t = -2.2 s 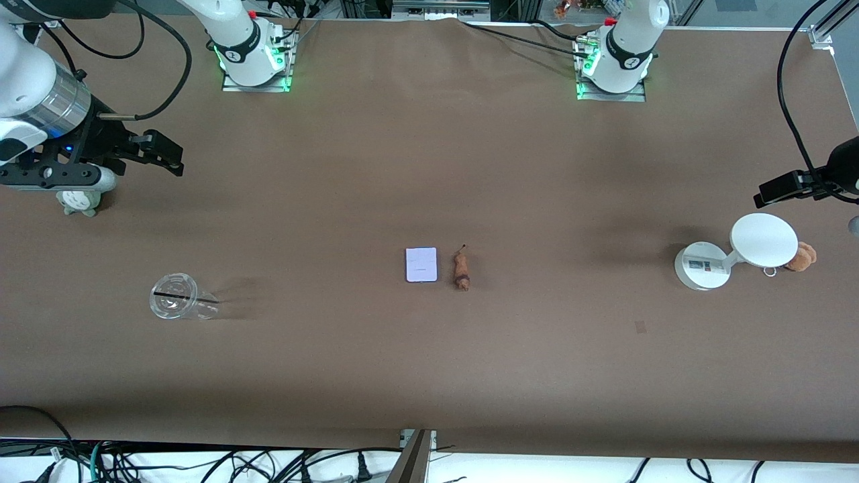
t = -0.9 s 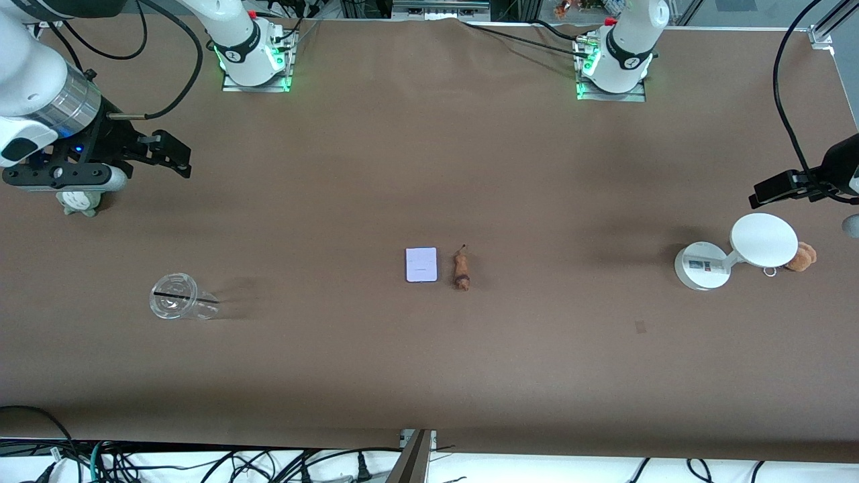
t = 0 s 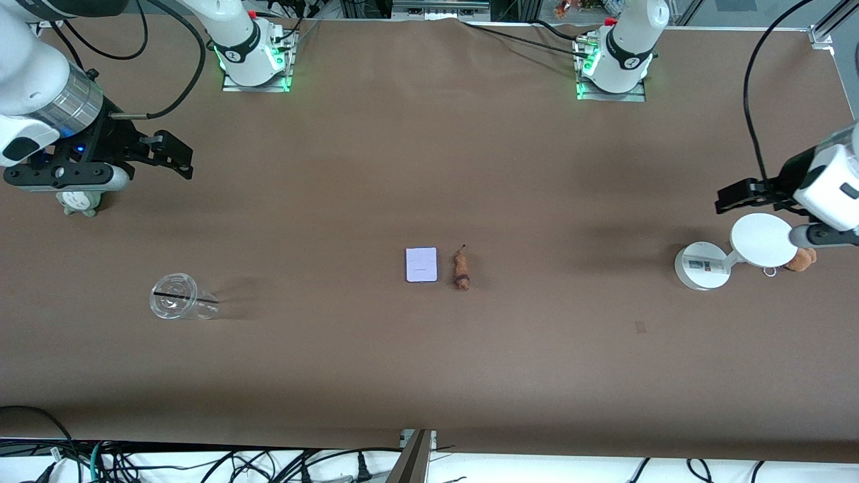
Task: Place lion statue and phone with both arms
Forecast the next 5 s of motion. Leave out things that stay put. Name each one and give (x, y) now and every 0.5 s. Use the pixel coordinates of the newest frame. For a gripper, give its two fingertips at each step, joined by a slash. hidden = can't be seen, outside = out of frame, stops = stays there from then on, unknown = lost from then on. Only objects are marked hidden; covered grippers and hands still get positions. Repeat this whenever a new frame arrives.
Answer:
brown lion statue: (462, 270) (462, 270) (462, 270) (462, 270) (462, 270) (462, 270) hidden hidden hidden hidden (662, 277)
robot's left gripper: (718, 208)/(771, 205) (636, 220)/(685, 216) (571, 242)/(617, 233) (470, 256)/(511, 247) (441, 259)/(478, 252) (442, 270)/(478, 266) (440, 274)/(475, 270) (449, 275)/(464, 274) (503, 293)/(517, 293) (609, 283)/(624, 283) (659, 282)/(673, 280)

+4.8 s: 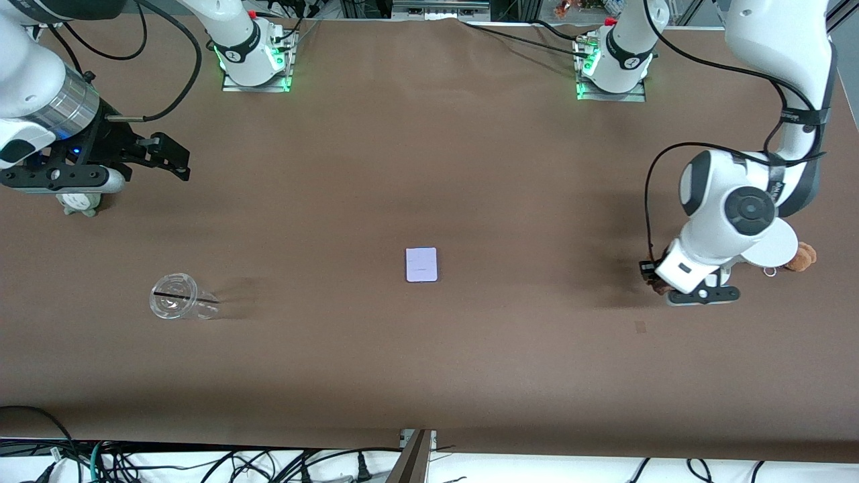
robot's left gripper: (649, 281)/(664, 280) (656, 281)/(670, 279) (653, 275)/(667, 274) (652, 274)/(670, 273) (652, 270)/(690, 267) (663, 248)/(707, 241) (716, 220)/(768, 209) (741, 203)/(794, 190) (738, 197)/(793, 186) (734, 196)/(788, 186) (732, 195)/(785, 186)

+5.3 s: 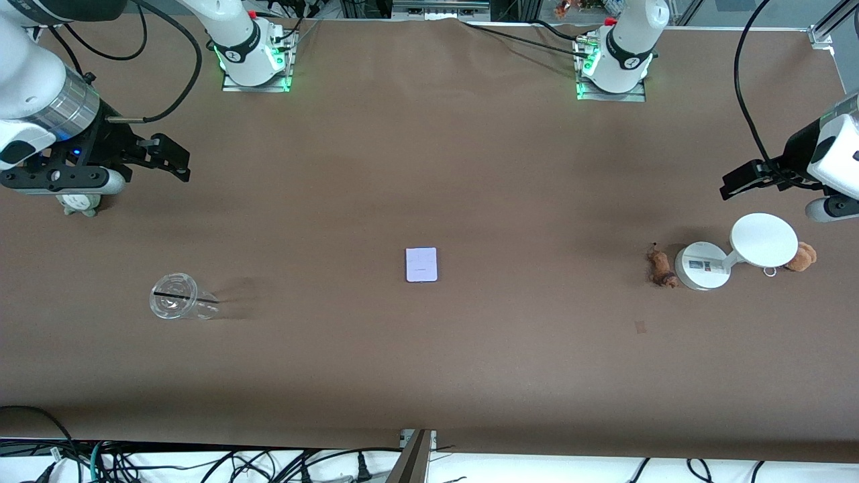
robot's right gripper: (133, 178)/(185, 177) (133, 178)/(185, 177) (133, 177)/(185, 177) (131, 173)/(184, 172) (180, 180)/(232, 175) (271, 210)/(318, 206) (349, 217)/(391, 220) (389, 237)/(427, 241) (401, 255)/(437, 258) (403, 265)/(439, 264) (402, 267)/(437, 264)

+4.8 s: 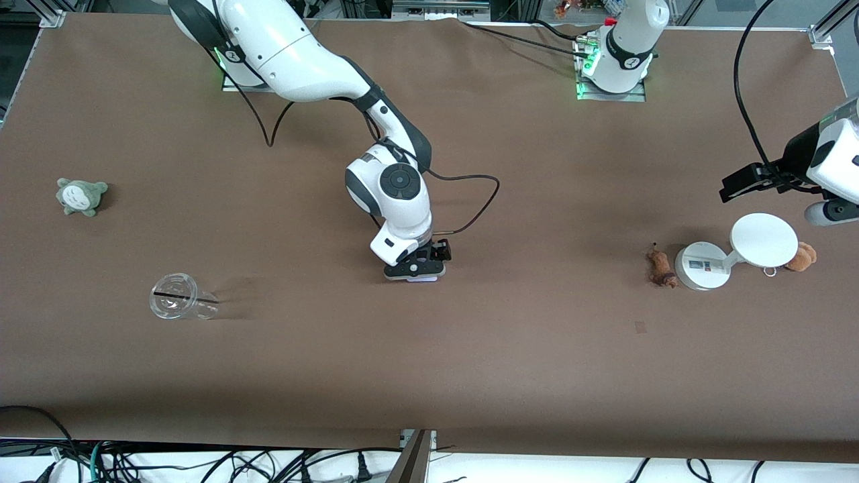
lavender folded phone: (421, 264) (421, 264) (421, 264) (421, 264) hidden hidden hidden (305, 287) (285, 288) stops
robot's right gripper: (402, 267)/(437, 264) (404, 267)/(439, 264) (405, 268)/(440, 264) (405, 268)/(439, 265) (404, 271)/(433, 269) (385, 281)/(415, 279) (334, 293)/(365, 285) (287, 292)/(317, 285) (265, 292)/(295, 284) stops

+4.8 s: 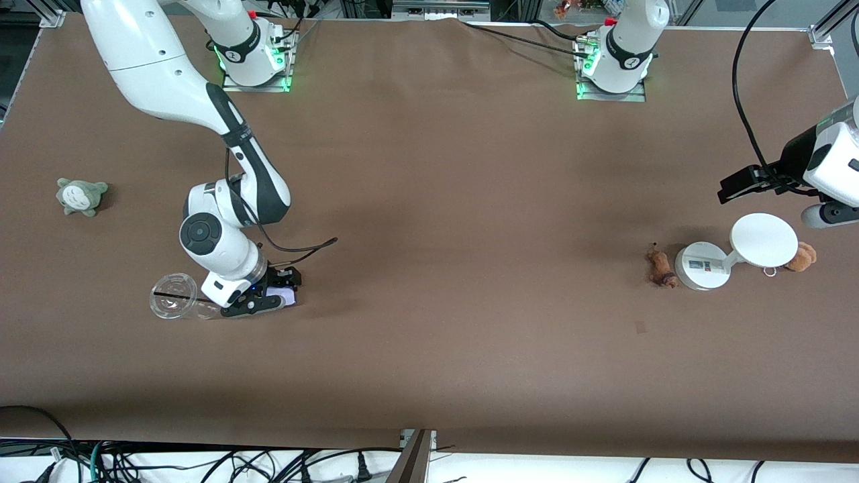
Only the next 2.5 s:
robot's right gripper: (263, 294)/(293, 288) (260, 296)/(295, 289) (247, 285)/(284, 279) (210, 245)/(255, 239) (186, 220)/(235, 214) (152, 170)/(205, 163)

